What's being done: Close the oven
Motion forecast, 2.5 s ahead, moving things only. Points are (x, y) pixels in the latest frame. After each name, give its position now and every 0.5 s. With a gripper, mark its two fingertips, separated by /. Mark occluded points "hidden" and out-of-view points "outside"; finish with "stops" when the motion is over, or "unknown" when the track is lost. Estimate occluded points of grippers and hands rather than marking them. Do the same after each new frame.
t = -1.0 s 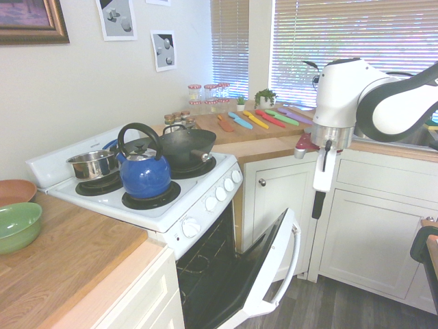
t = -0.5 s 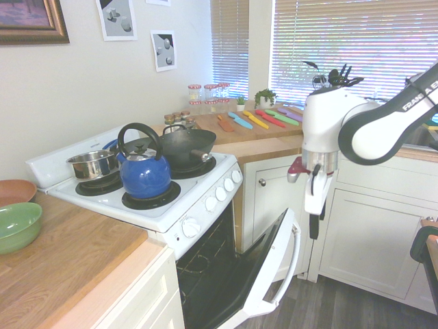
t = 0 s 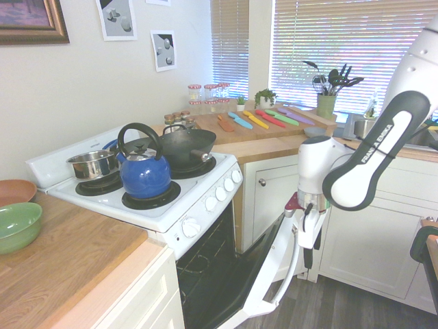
white oven door: (252, 281) (252, 281) (251, 281) (243, 281) (227, 279) (214, 277)
robot gripper: (308, 268)/(316, 249) (298, 279)/(307, 260) (282, 278)/(291, 259) (267, 279)/(277, 261) (240, 274)/(251, 256) (214, 260)/(227, 243)

